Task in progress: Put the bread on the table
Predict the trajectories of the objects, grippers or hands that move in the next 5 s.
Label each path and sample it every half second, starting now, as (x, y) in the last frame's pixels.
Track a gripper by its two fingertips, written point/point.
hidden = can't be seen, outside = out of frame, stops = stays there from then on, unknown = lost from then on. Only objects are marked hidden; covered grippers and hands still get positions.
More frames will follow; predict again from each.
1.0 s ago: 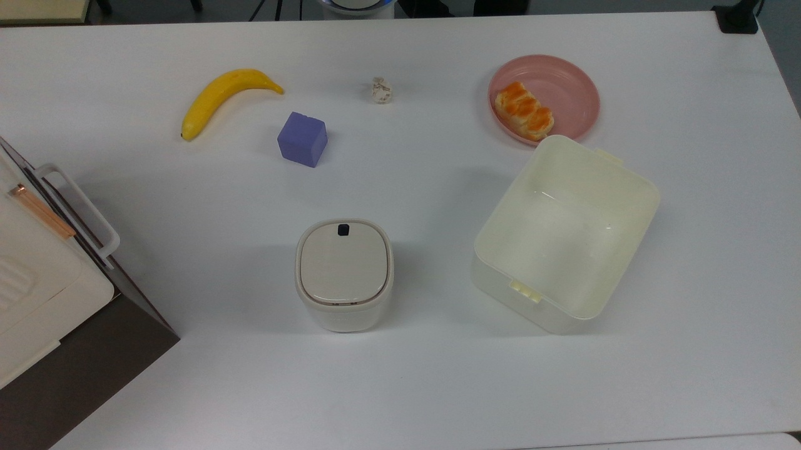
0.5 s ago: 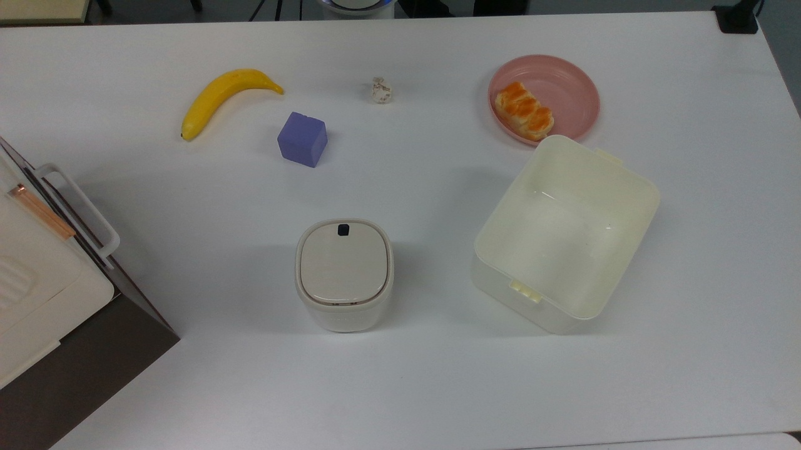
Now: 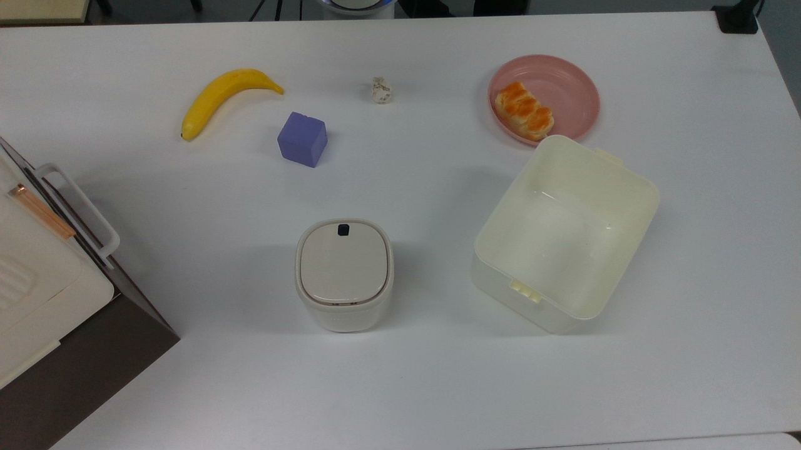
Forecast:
gripper: outside outside outside outside outside (346, 9)/(411, 7) (419, 55)/(469, 53) (453, 58)/(496, 52) (503, 52)/(540, 40) (537, 73)/(573, 53) (511, 105)/(545, 83)

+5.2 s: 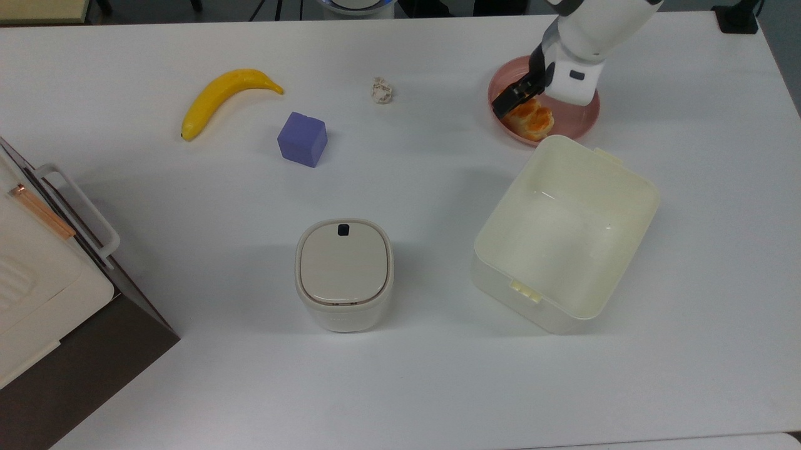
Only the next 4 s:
toasted bread roll: (524, 111) (519, 114) (515, 108) (482, 100) (415, 127) (403, 136) stops
gripper: (499, 116)/(533, 94) (508, 112)/(521, 104) (515, 98)/(517, 97) (476, 89)/(478, 89) (414, 118)/(416, 117) (389, 126)/(427, 118) (328, 100)/(389, 98) outside outside

